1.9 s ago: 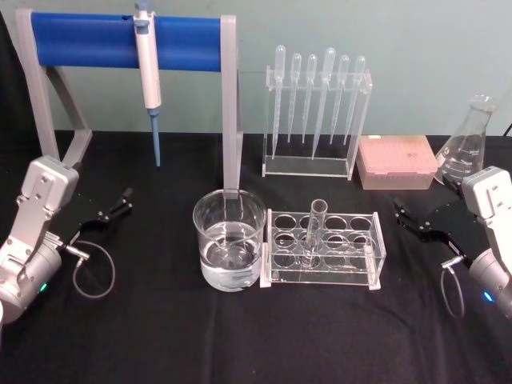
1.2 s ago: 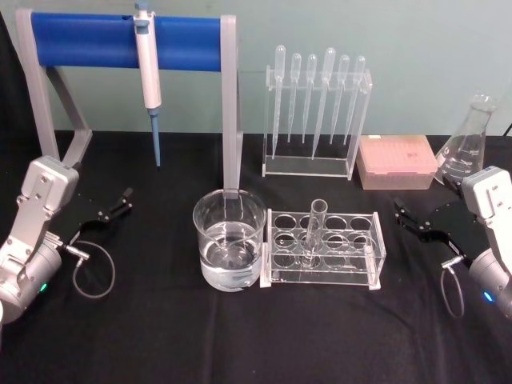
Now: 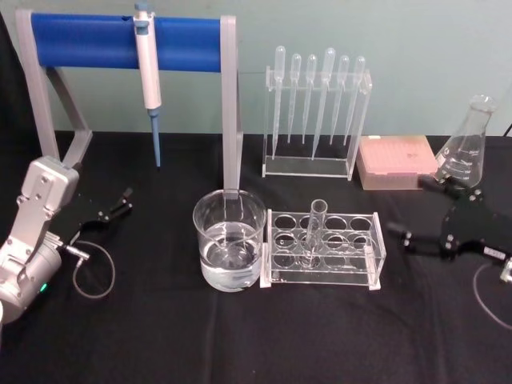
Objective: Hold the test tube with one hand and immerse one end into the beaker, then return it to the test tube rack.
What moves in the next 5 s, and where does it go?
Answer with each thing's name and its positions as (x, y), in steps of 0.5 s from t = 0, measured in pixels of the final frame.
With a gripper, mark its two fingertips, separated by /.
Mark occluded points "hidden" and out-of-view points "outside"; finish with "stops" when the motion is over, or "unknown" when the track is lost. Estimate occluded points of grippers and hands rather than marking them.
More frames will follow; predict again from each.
glass test tube: (314, 234) (314, 234) (314, 234) (314, 234) (314, 234) (315, 232) (318, 225) (321, 217) (326, 202) (331, 180) (331, 175)
robot's right gripper: (391, 232)/(419, 187) (356, 265)/(371, 215) (326, 260)/(340, 212) (305, 248)/(322, 203) (299, 247)/(316, 203) (301, 239)/(312, 209) (307, 229)/(311, 217) (307, 228)/(311, 217) (316, 197)/(320, 185) (321, 173)/(325, 160) (319, 170)/(323, 158)

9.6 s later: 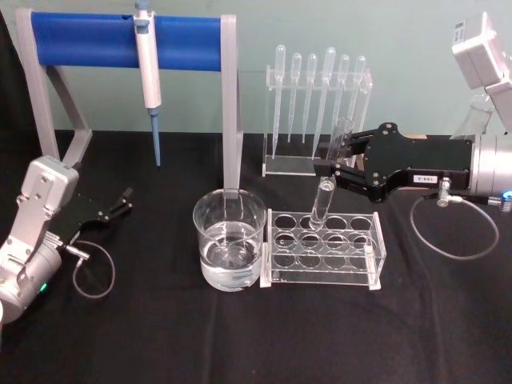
glass test tube: (330, 174) (330, 174) (330, 174) (330, 174) (291, 156) (257, 147) (242, 173) (237, 198) (238, 210) (238, 213) (238, 216)
robot's right gripper: (319, 170)/(323, 158) (319, 170)/(323, 158) (319, 170)/(323, 158) (319, 170)/(323, 157) (291, 143)/(295, 130) (239, 141)/(243, 128) (225, 169)/(229, 156) (226, 200)/(230, 188) (227, 214)/(232, 203) stops

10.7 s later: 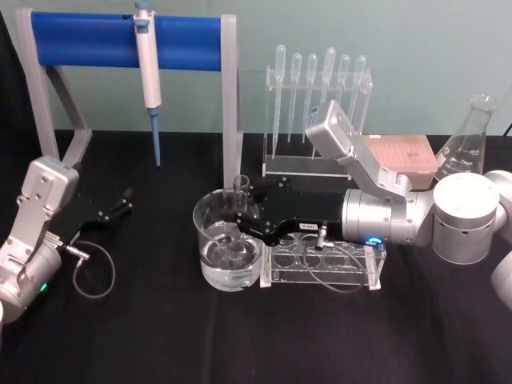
glass test tube: (238, 218) (238, 218) (238, 218) (238, 214) (242, 190) (282, 150) (333, 160) (341, 187) (333, 202) (328, 214) (324, 226)
robot's right gripper: (227, 217)/(232, 205) (227, 217)/(232, 205) (227, 217)/(232, 205) (227, 217)/(232, 205) (232, 183)/(236, 171) (271, 139)/(275, 125) (329, 156)/(333, 141) (333, 187)/(337, 174) (324, 201)/(327, 188) (319, 214)/(323, 202) (317, 226)/(321, 214)

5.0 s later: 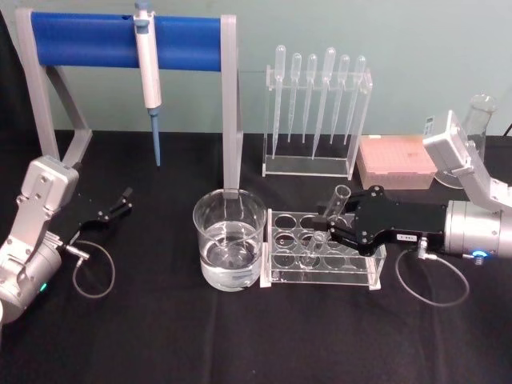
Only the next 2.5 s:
robot's right gripper: (317, 226)/(321, 214) (317, 226)/(321, 215) (317, 217)/(328, 184) (354, 158)/(385, 120) (391, 164)/(436, 148) (387, 173)/(432, 156)

